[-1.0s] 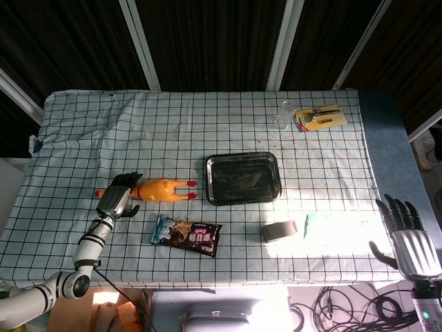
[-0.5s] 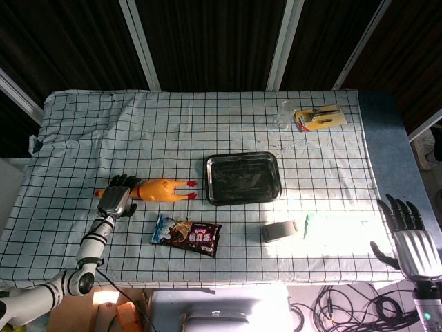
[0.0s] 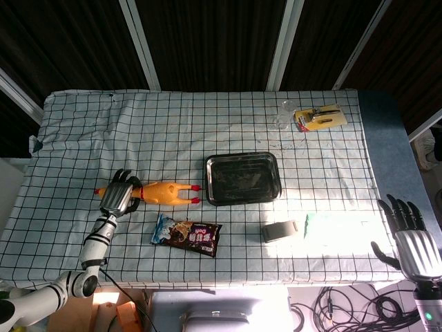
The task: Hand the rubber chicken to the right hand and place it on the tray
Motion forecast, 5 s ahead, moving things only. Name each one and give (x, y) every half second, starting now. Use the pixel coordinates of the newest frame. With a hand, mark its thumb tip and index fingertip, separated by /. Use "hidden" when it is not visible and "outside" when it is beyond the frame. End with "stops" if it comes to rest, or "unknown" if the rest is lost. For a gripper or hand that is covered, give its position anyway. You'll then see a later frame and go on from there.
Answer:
orange rubber chicken: (154, 194) (162, 192) (171, 198) (180, 203) (182, 207) (185, 209) (185, 212) stops
left robot hand: (138, 199)/(139, 181) (143, 199)/(146, 183) (151, 207)/(155, 191) (161, 212)/(165, 196) (164, 216)/(169, 199) (164, 229)/(171, 203) stops
right robot hand: (373, 242)/(379, 201) (361, 244)/(365, 202) (285, 220)/(280, 176) (213, 223)/(200, 182) (194, 223)/(184, 192) (192, 217)/(186, 193) (191, 226)/(181, 190) (191, 227)/(180, 191) (194, 222)/(186, 197) (194, 226)/(185, 197) (196, 229)/(184, 190)

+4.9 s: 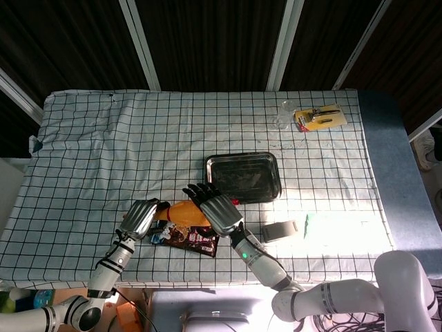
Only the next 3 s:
orange rubber chicken: (185, 213) (186, 211) (193, 206) (231, 183) (251, 167) (245, 171) (245, 171)
left robot hand: (164, 230)/(170, 205) (162, 228)/(170, 192) (161, 216)/(166, 181) (123, 210)/(123, 175) (113, 210)/(112, 176) stops
right robot hand: (196, 230)/(183, 190) (197, 227)/(187, 194) (204, 222)/(195, 192) (245, 202)/(238, 170) (262, 187)/(257, 158) (255, 188)/(253, 156) (257, 190)/(254, 153)

